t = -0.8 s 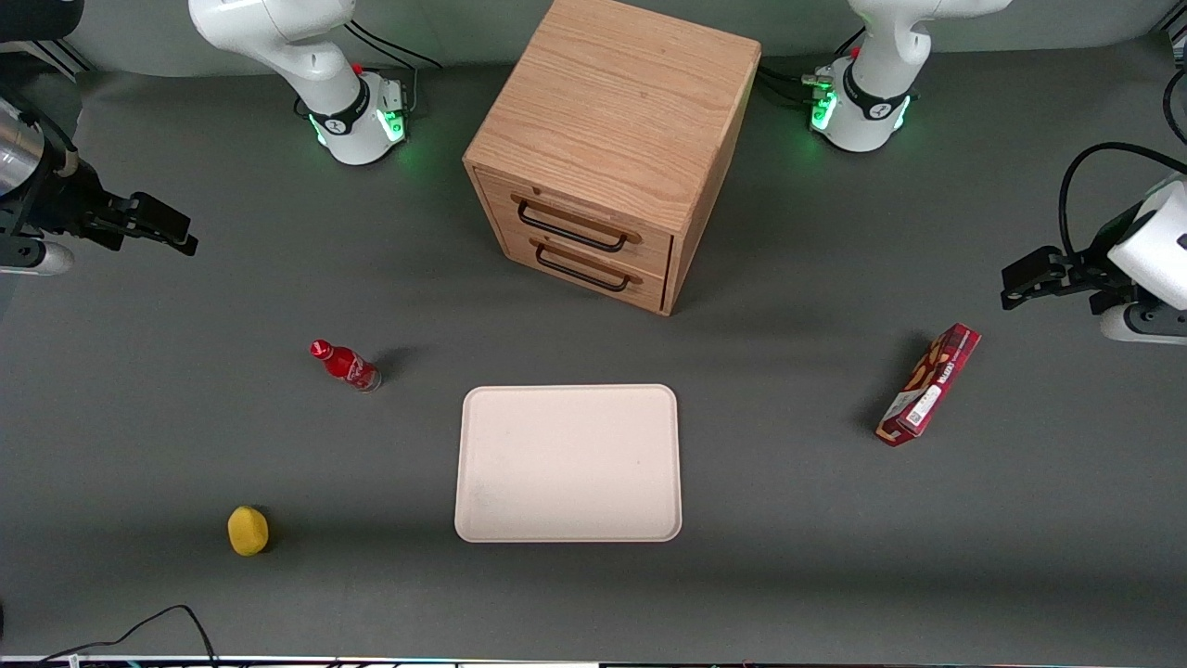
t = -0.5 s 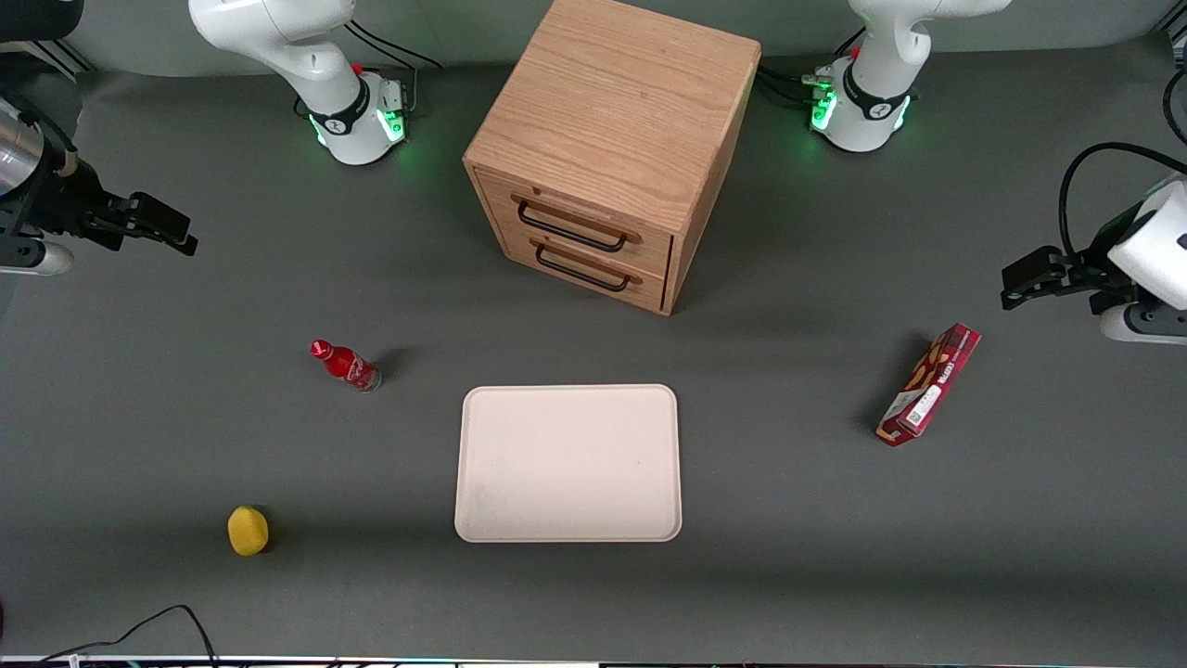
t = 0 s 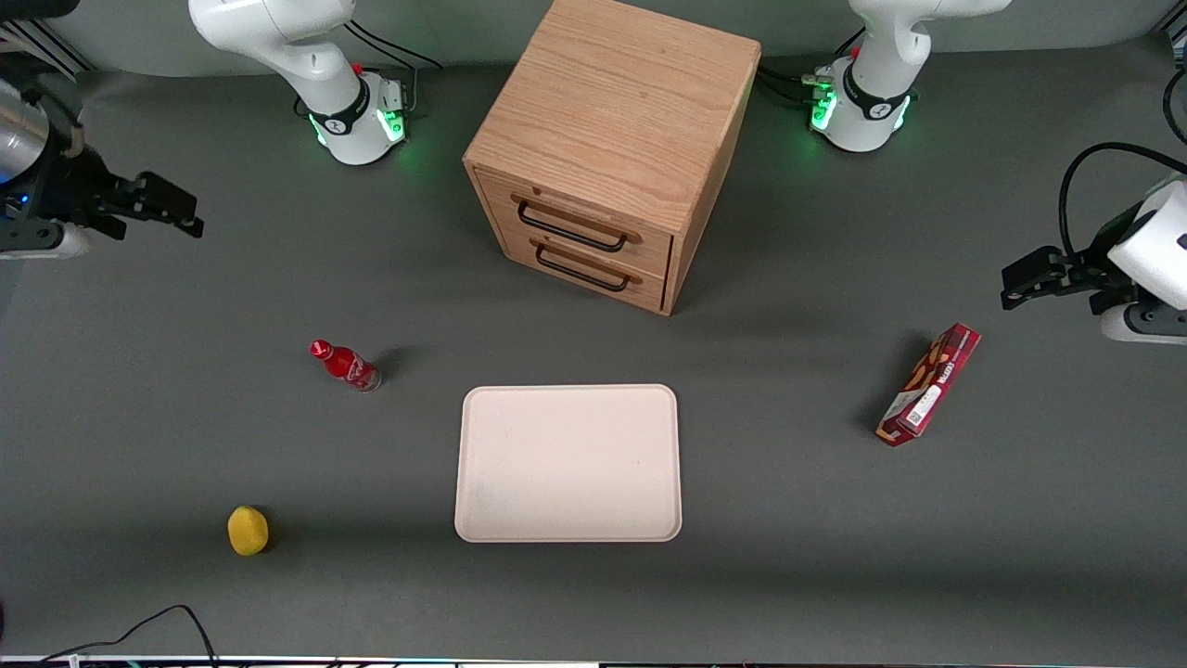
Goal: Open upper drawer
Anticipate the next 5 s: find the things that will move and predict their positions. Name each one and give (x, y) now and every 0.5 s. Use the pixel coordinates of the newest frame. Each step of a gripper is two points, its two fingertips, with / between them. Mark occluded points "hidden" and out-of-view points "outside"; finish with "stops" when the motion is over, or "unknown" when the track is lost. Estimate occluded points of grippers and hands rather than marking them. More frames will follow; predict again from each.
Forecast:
upper wooden drawer: (603, 160) (603, 160) (603, 160) (603, 160) (603, 160) (603, 160) (603, 160) (595, 177) (577, 218) (561, 254) (548, 282)
gripper: (129, 233)/(201, 230) (214, 245)/(277, 209) (372, 274)/(411, 219) (483, 291)/(511, 235) (528, 286)/(554, 230) (549, 277)/(573, 224) (551, 282)/(575, 230) (538, 309)/(565, 258) (509, 354)/(540, 306) (485, 386)/(516, 338) (462, 417)/(494, 368)

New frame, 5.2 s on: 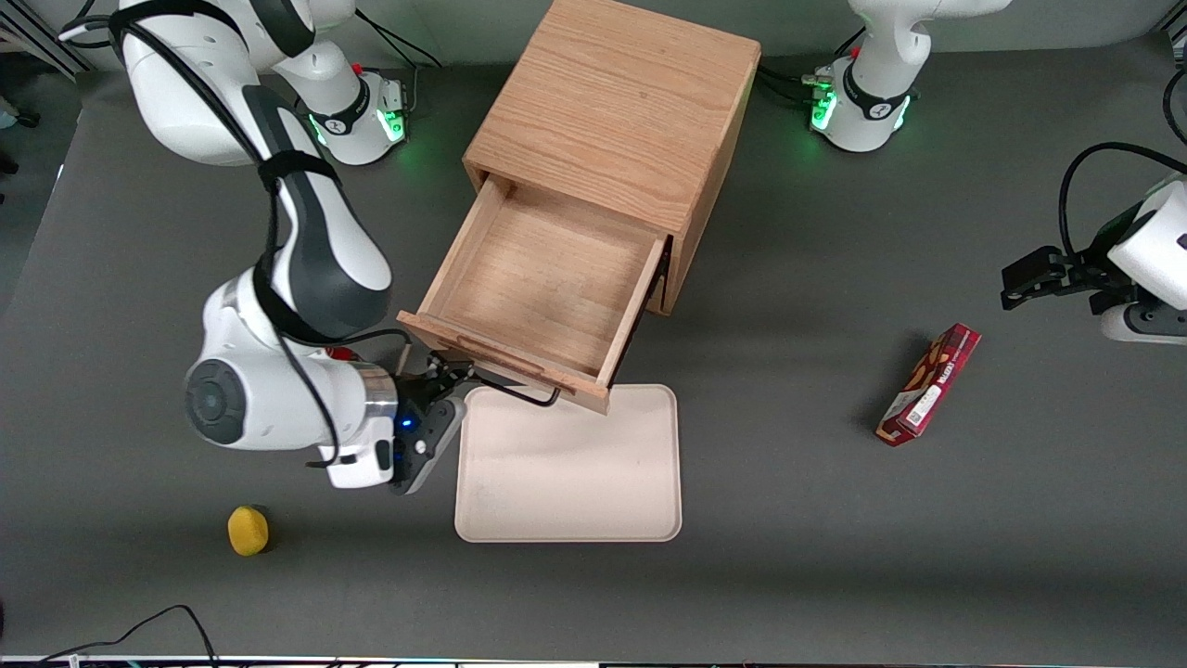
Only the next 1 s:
gripper: (443, 431)/(476, 380) (363, 393)/(413, 336) (169, 248)/(248, 226)

